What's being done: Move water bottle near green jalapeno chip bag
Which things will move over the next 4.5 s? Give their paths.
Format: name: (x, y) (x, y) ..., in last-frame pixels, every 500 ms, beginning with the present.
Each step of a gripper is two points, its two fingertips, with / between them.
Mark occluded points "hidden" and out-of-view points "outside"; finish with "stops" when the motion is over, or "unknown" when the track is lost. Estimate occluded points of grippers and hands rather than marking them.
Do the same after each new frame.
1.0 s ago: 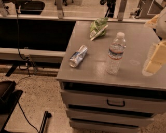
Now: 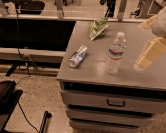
clear plastic water bottle: (116, 54) (116, 54) (116, 54) (115, 54) (112, 56) (109, 54) (101, 49) (88, 54) (47, 68) (56, 117)
silver and blue can: (78, 56) (78, 56) (78, 56) (78, 56) (78, 56) (78, 56) (78, 56) (76, 55) (72, 53) (70, 53)
robot gripper with yellow fingers: (137, 68)/(139, 26) (127, 65)/(131, 30) (121, 63)/(126, 32) (120, 61)/(124, 35) (116, 55)/(118, 43) (115, 53)/(117, 44) (116, 51)/(117, 45) (116, 49)/(116, 46) (115, 49)/(115, 46) (113, 54)/(115, 43)

